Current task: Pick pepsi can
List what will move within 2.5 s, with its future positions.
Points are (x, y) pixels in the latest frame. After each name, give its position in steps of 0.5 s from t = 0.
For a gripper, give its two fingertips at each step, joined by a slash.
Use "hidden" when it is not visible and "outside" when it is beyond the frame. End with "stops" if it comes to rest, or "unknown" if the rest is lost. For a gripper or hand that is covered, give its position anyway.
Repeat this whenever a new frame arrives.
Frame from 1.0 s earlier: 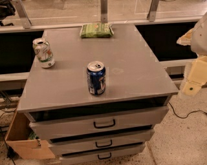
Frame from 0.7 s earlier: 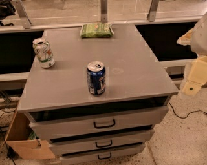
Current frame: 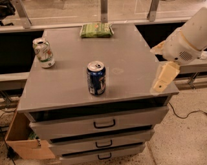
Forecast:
blue Pepsi can: (96, 78) (96, 78) (96, 78) (96, 78) (95, 77) (99, 69)
robot gripper: (153, 93)/(151, 51) (137, 91)/(136, 53) (121, 90)/(120, 56) (109, 89)/(110, 63) (97, 88)/(100, 70) (99, 80)/(103, 66)

